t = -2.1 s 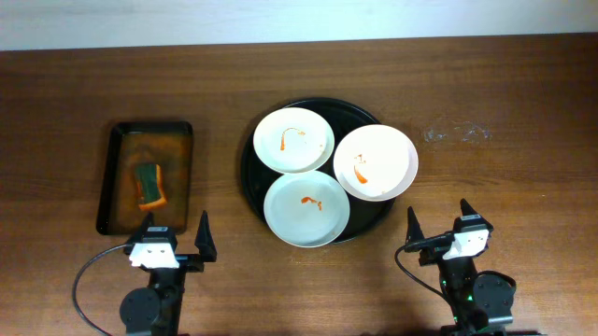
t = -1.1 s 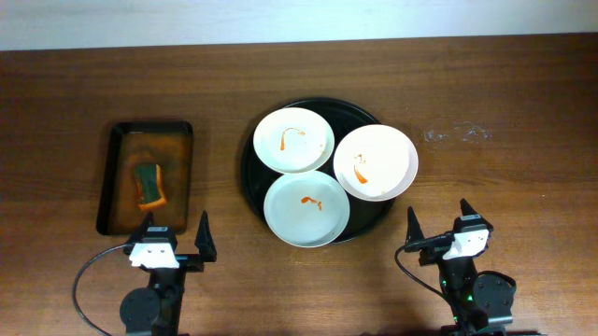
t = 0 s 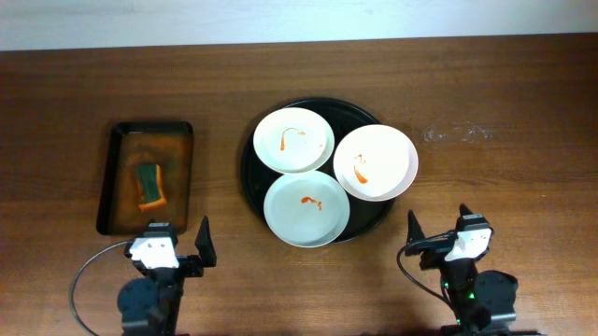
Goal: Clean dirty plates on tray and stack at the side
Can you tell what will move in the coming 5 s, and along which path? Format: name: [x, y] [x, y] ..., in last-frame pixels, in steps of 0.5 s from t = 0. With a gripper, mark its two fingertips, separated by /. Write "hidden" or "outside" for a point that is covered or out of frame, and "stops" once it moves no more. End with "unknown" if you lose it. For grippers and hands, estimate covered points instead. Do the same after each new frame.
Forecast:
robot's left gripper: [157, 221]/[205, 219] [150, 211]/[200, 205] [148, 210]/[199, 202] [143, 194]/[194, 187] [146, 193]/[196, 185] [146, 188]/[196, 180] [148, 181]/[196, 173] [147, 181]/[195, 173] [150, 181]/[192, 174] [147, 176]/[164, 171] [125, 185]/[157, 173]
robot's right gripper: [412, 213]/[459, 207] [408, 223]/[453, 219] [388, 211]/[430, 210] [350, 225]/[375, 227] [339, 232]/[358, 236] [408, 152]/[430, 157] [421, 157]/[438, 161] [415, 165]/[422, 166] [407, 168]/[408, 168] stops

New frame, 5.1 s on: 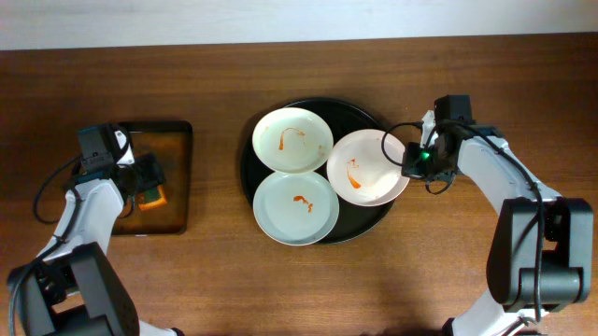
orange and green sponge: [149, 186] [152, 186] [155, 186] [172, 154] [235, 133] [336, 141] [365, 168] [365, 176] [348, 170] [339, 164] [360, 174]
robot's left gripper: [126, 184]/[157, 171] [145, 186]/[155, 182] [156, 184]/[156, 184] [151, 155]/[151, 155] [229, 130]/[229, 130] [333, 139]/[333, 139] [366, 166]/[366, 166] [364, 174]/[364, 174] [344, 168]/[344, 168] [341, 151]/[341, 151] [361, 170]/[361, 170]

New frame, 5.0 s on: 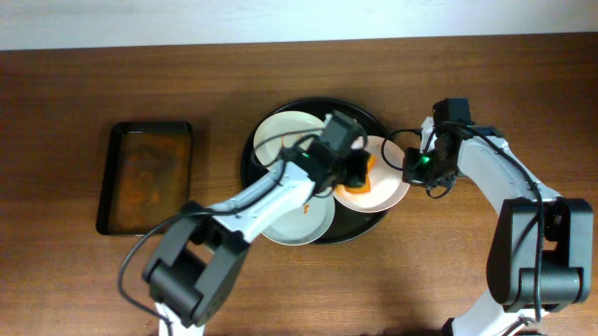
orange and green sponge: [360, 174] [350, 172] [341, 169] [325, 158] [295, 146] [276, 143] stops
pale pink plate: [369, 174] [367, 172] [365, 171] [366, 171] [372, 168] [393, 146] [386, 135] [388, 135] [405, 142] [449, 154] [476, 163]
robot's left gripper: [361, 170]/[361, 170] [350, 175]/[350, 175] [344, 151]/[344, 151] [314, 147]/[314, 147] [297, 133]/[297, 133] [275, 127]/[275, 127] [275, 127]/[275, 127] [275, 130]/[275, 130] stops
robot's right gripper: [407, 179]/[408, 179] [407, 180]/[408, 180] [401, 179]/[414, 182] [404, 175]/[410, 176] [406, 180]/[407, 180] [438, 147]/[438, 147] [420, 132]/[420, 132] [418, 126]/[419, 126] [455, 140]/[455, 140] [525, 167]/[525, 167] [483, 157]/[507, 170]

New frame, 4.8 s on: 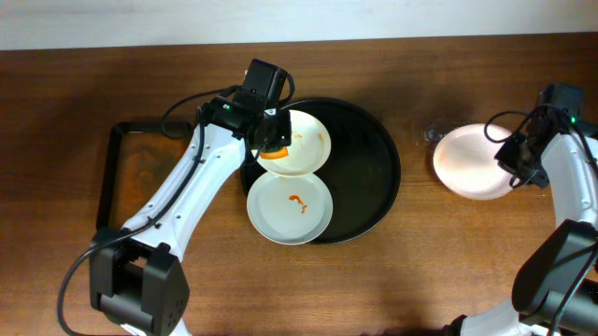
orange and green sponge: [275, 148] [275, 146] [279, 133] [273, 131] [281, 136] [290, 153] [299, 178] [278, 163] [276, 155] [294, 155] [298, 161]
cream plate: [292, 143] [292, 143] [292, 143] [292, 143] [292, 158] [292, 164] stops
robot's left gripper: [274, 132]/[274, 132] [275, 129]/[275, 129] [279, 115]/[279, 115] [272, 113]/[272, 113] [274, 118]/[274, 118] [296, 161]/[296, 161] [298, 174]/[298, 174] [271, 153]/[271, 153] [271, 136]/[271, 136] [298, 146]/[298, 146] [293, 151]/[293, 151]
robot's right gripper: [511, 168]/[519, 172] [426, 140]/[457, 156] [348, 141]/[369, 146] [325, 159]/[338, 165] [328, 171]/[328, 171] [328, 172]/[329, 172] stops

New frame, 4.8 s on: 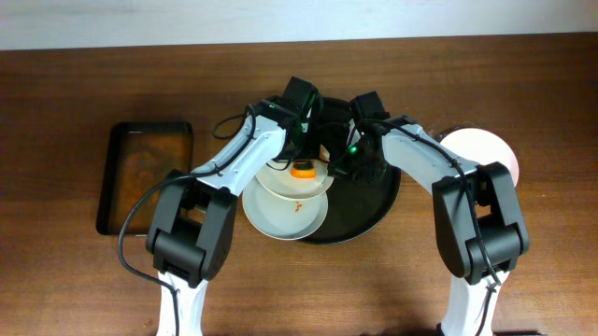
orange and green sponge: [306, 164] [286, 157] [263, 156] [250, 149] [250, 150] [250, 150] [249, 152] [248, 155] [245, 158] [232, 157] [222, 156]
cream plate: [293, 166] [292, 167] [305, 167] [353, 149] [369, 141] [380, 135] [413, 136] [481, 145] [478, 169] stops
robot's left gripper: [307, 156]/[307, 156] [276, 151]/[276, 151] [258, 142]/[258, 142] [247, 136]/[247, 136] [249, 137]/[249, 137] [249, 137]/[249, 137] [248, 140]/[248, 140] [244, 141]/[244, 141] [242, 144]/[242, 144] [219, 143]/[219, 143] [219, 143]/[219, 143]
robot's right gripper: [330, 175]/[331, 175] [330, 175]/[330, 175] [343, 175]/[344, 175] [396, 146]/[396, 146] [409, 132]/[409, 132] [416, 125]/[416, 125] [438, 135]/[438, 135] [525, 163]/[525, 163] [463, 167]/[474, 173] [340, 209]/[351, 211] [277, 246]/[290, 252]

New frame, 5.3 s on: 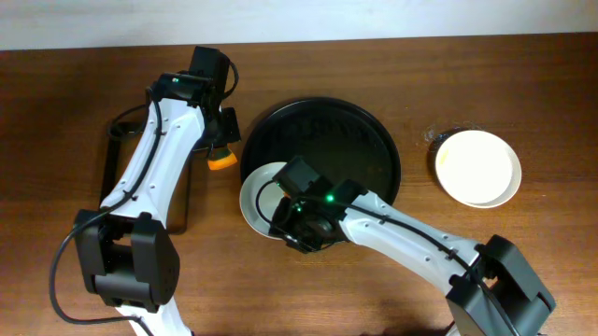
orange and green sponge: [222, 157] [222, 158] [222, 158] [221, 160] [224, 161] [247, 161] [285, 179] [308, 199] [310, 206] [291, 199] [278, 197]
pale blue plate: [282, 201] [282, 201] [282, 201] [283, 202] [273, 214] [284, 210] [302, 207] [304, 211] [299, 209] [281, 200] [271, 196]
robot's left gripper: [219, 144]/[219, 144] [219, 145]/[219, 145] [219, 146]/[219, 146] [219, 147]/[219, 147] [220, 149]/[220, 149] [236, 152]/[236, 152] [304, 167]/[304, 167] [318, 201]/[318, 201] [320, 204]/[320, 204] [296, 195]/[296, 195] [276, 188]/[276, 188]
robot's right gripper: [270, 233]/[285, 241] [275, 233]/[289, 246] [276, 234]/[286, 243] [280, 238]/[288, 245] [295, 244]/[297, 245] [326, 226]/[326, 226] [344, 213]/[344, 213] [347, 213]/[347, 213] [348, 213]/[348, 213] [350, 215]/[350, 215] [313, 201]/[325, 202]

